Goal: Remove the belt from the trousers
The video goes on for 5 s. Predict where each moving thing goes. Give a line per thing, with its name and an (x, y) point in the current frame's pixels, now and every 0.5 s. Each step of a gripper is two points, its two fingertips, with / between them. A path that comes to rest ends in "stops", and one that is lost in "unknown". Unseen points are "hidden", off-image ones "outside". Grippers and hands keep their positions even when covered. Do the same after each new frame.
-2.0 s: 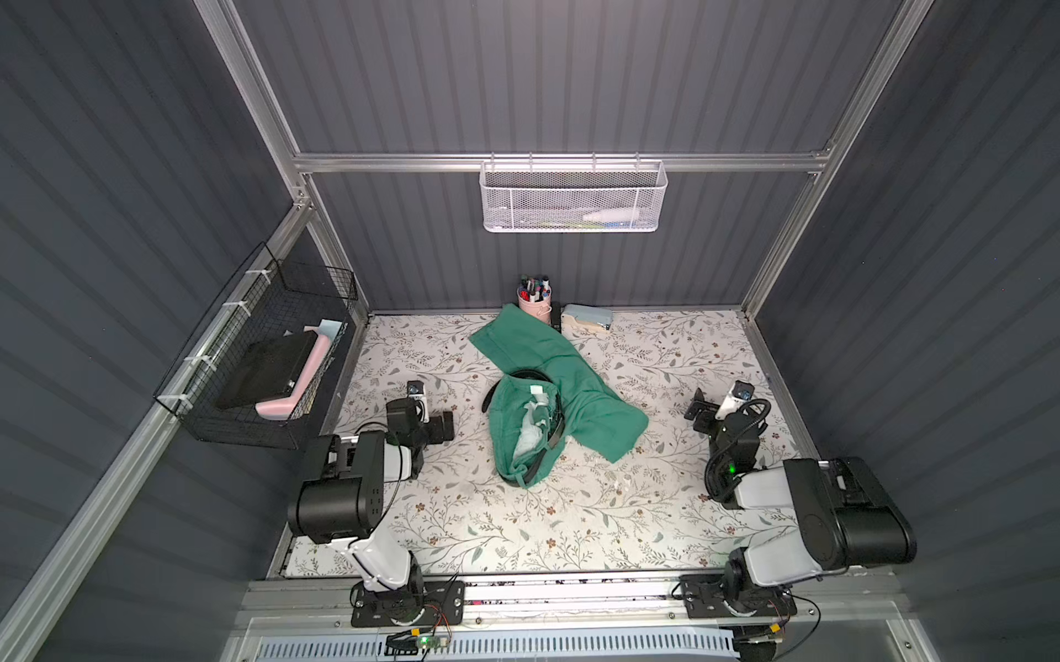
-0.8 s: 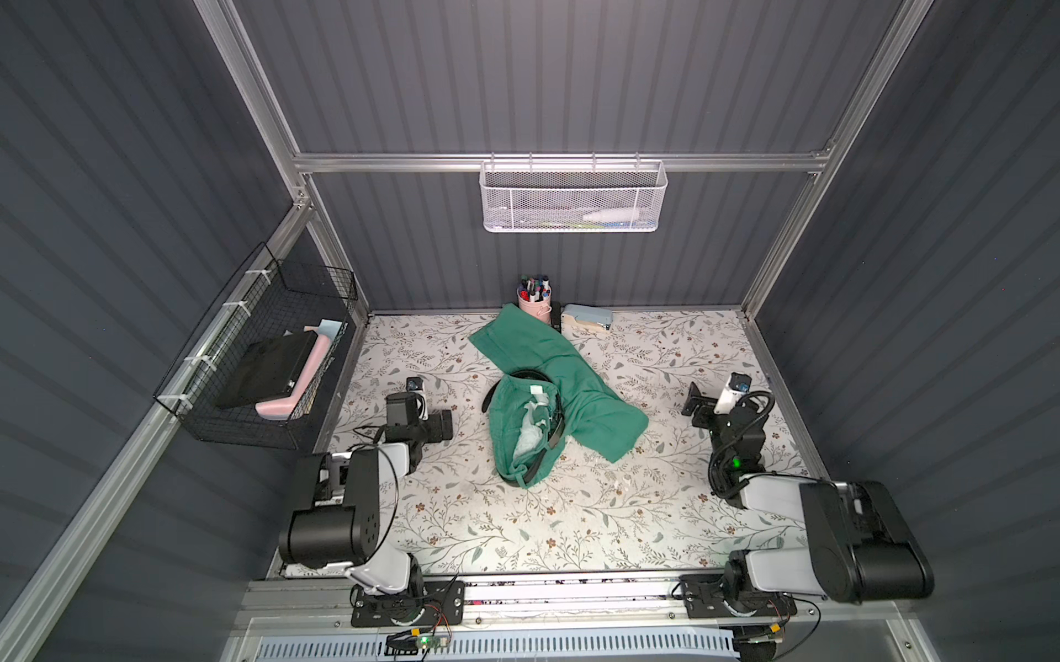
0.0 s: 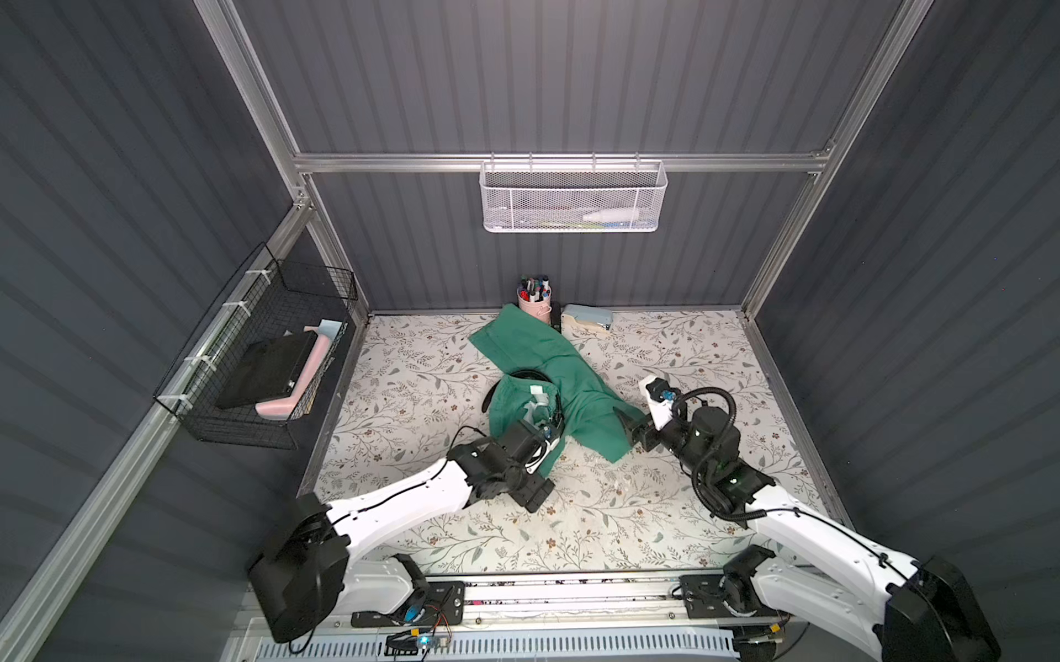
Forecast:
green trousers: (553, 394) (553, 394) (553, 394) (551, 393) (550, 391) (550, 391) (550, 391) (552, 391) (559, 386) (566, 382) (570, 380)
black belt: (533, 420) (533, 420) (533, 420) (523, 418) (516, 415) (512, 412) (512, 412) (515, 402) (540, 365) (560, 339) (573, 328)
robot's left gripper: (516, 462)/(546, 489) (513, 450)/(544, 475) (527, 464)/(532, 467) (535, 425)/(537, 426) (532, 422)/(534, 423) (528, 413)/(530, 414) (530, 414)/(531, 415) (526, 408)/(529, 410) (503, 385)/(526, 400) (543, 371)/(571, 393) (587, 354)/(619, 373)
robot's right gripper: (615, 407)/(644, 384) (600, 441)/(625, 410) (596, 428)/(614, 409) (579, 408)/(599, 385) (556, 397)/(571, 376) (534, 389)/(549, 362) (528, 387)/(538, 368) (530, 362)/(533, 356) (575, 327)/(582, 323) (604, 324)/(612, 322) (619, 317)/(627, 315)

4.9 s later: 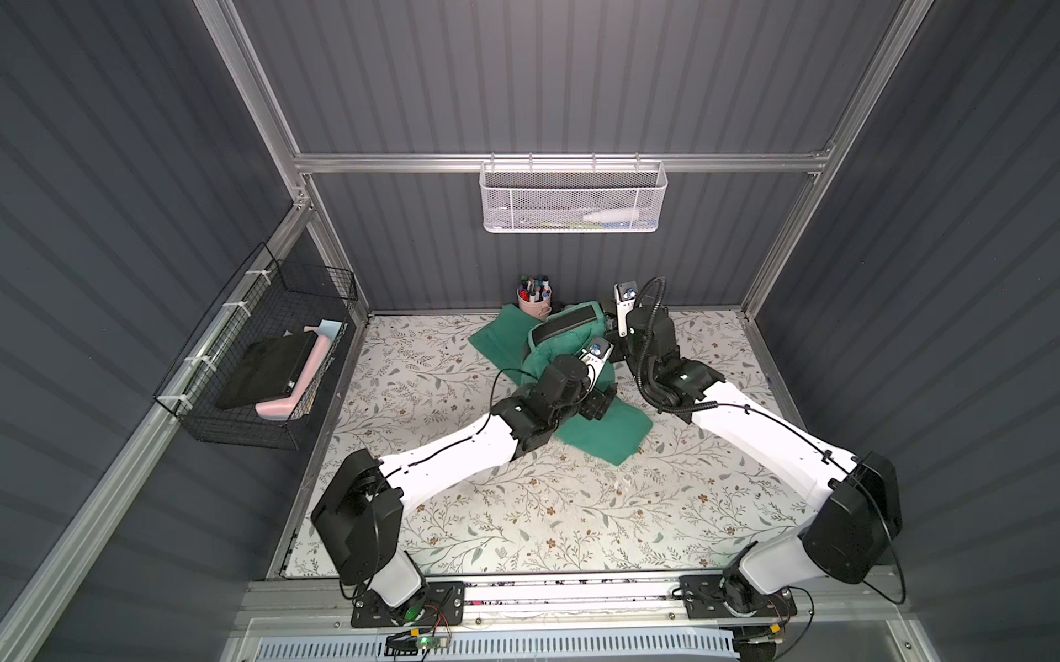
green trousers: (570, 379) (571, 385) (576, 388) (578, 391) (578, 393) (576, 395) (575, 397) (573, 398) (568, 400) (565, 407) (565, 410)
black belt: (570, 328) (585, 330) (606, 332) (614, 334) (612, 333) (607, 333) (603, 334) (597, 337) (580, 332) (570, 346) (568, 350)
robot's left gripper: (581, 362)/(613, 383) (567, 347)/(569, 348) (542, 378)/(543, 378) (580, 340)/(605, 355) (559, 339)/(591, 348) (544, 378)/(573, 380) (570, 335)/(600, 361) (583, 338)/(589, 343) (572, 312)/(573, 313) (568, 328)/(569, 329) (567, 334)/(568, 335)
robot's right gripper: (614, 317)/(622, 314) (629, 329)/(637, 327) (663, 325)/(671, 325) (643, 327)/(651, 326) (639, 327)/(646, 327) (644, 331)/(650, 331) (620, 325)/(626, 324) (615, 328)/(621, 328) (601, 338)/(616, 332) (624, 331)/(634, 327) (593, 334)/(605, 328)

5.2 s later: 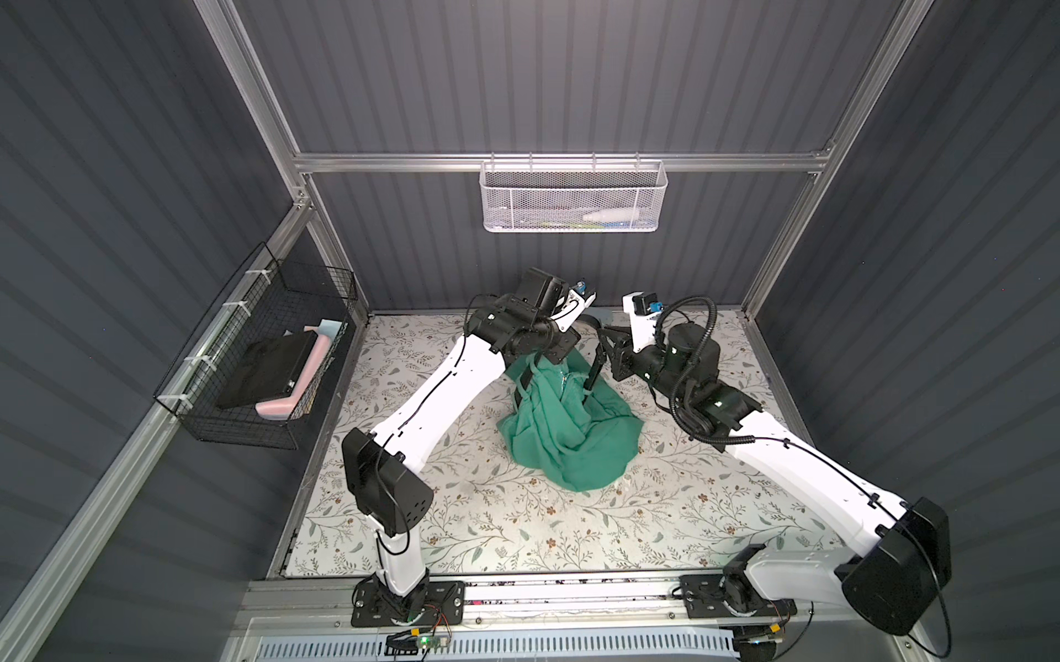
robot's left gripper: (566, 334)/(567, 335) (566, 334)/(567, 335) (565, 333)/(566, 334) (566, 335)/(567, 336) (579, 302)/(581, 303) (562, 337)/(574, 348) (559, 330)/(571, 340) stops
robot's right gripper: (598, 329)/(604, 326) (596, 329)/(601, 327) (591, 329)/(598, 326) (583, 333)/(598, 325) (585, 341)/(597, 334) (594, 331)/(598, 330) (597, 341)/(601, 340) (596, 351)/(600, 350) (610, 379)/(627, 372) (599, 330)/(619, 322) (585, 334)/(600, 326)

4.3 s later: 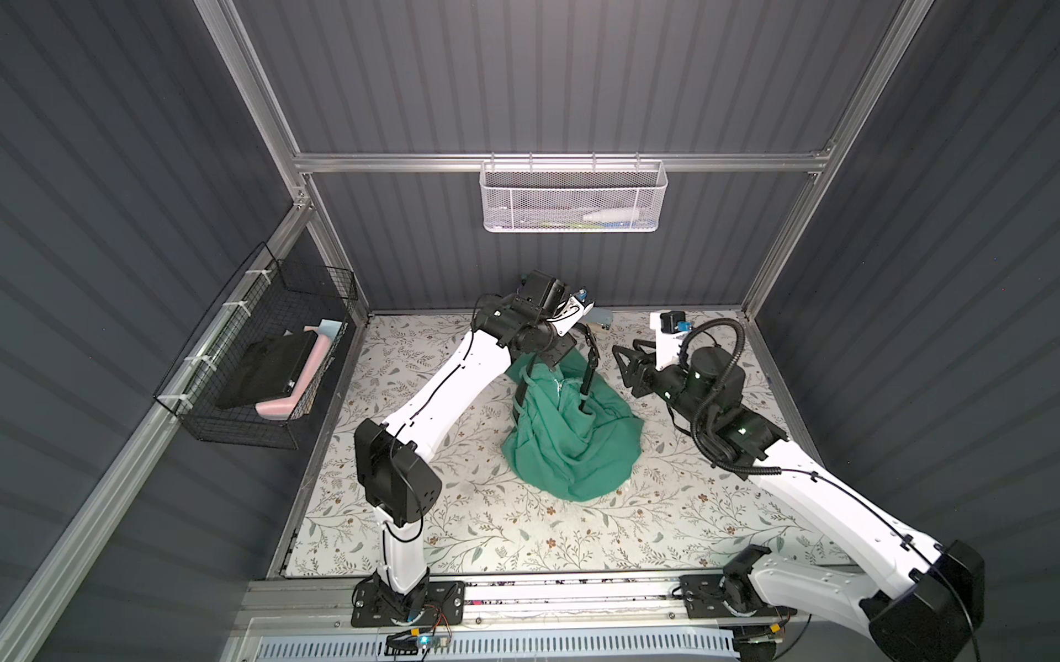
robot's right gripper: (613, 346)/(632, 339) (585, 332)/(604, 323) (586, 334)/(596, 329) (587, 330)/(591, 329) (586, 336)/(589, 334) (585, 336)/(586, 335) (584, 340)/(589, 338) (589, 347)/(601, 342) (583, 344)/(599, 335) (579, 342)/(589, 337) (579, 336)/(584, 333)

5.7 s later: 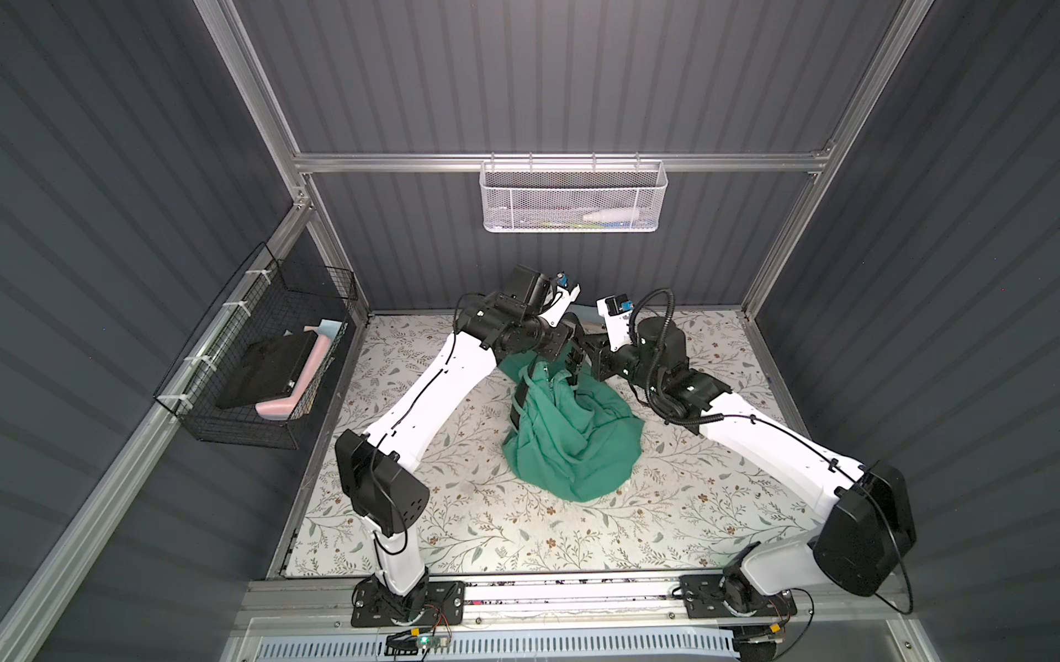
robot's left gripper: (560, 335)/(561, 336) (563, 338)/(564, 338) (568, 336)/(569, 337) (571, 335)/(572, 335) (572, 332)/(573, 332) (572, 326)/(574, 327) (565, 350)/(566, 351) (539, 356)/(564, 378) (569, 316)/(586, 357) (577, 330)/(586, 355) (583, 337)/(584, 340)
robot's right gripper: (579, 337)/(582, 336) (577, 341)/(581, 339) (577, 338)/(578, 338) (576, 335)/(578, 334) (575, 337)/(578, 335) (572, 339)/(577, 336) (582, 345)/(584, 344) (596, 343)/(598, 342) (595, 344)/(597, 342) (595, 343)/(597, 342) (602, 343)/(607, 341)

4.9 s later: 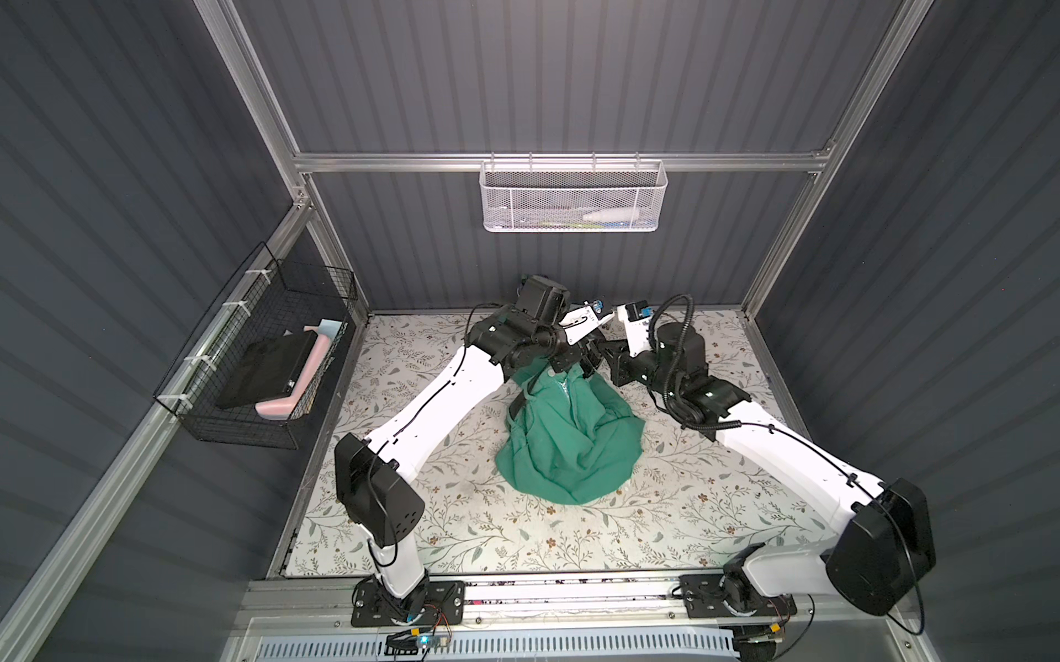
black belt: (555, 364) (560, 357) (558, 359) (558, 354) (556, 355) (555, 355) (554, 353) (553, 351) (553, 348) (553, 348) (555, 338)
robot's left gripper: (581, 337)/(582, 340) (582, 334)/(584, 336) (585, 333)/(587, 335) (583, 326)/(585, 327) (581, 325)/(583, 326) (581, 323)/(583, 324) (580, 320)/(582, 321) (580, 303)/(582, 304) (579, 293)/(581, 294) (578, 291)/(581, 291) (569, 288)/(572, 289)
robot's right gripper: (599, 343)/(604, 342) (600, 338)/(604, 336) (600, 338)/(602, 337) (595, 334)/(598, 332) (592, 337)/(595, 335) (591, 337)/(592, 336) (588, 338)/(592, 336) (587, 348)/(588, 348) (585, 355)/(585, 354) (582, 356)/(584, 356) (604, 372)/(618, 366)

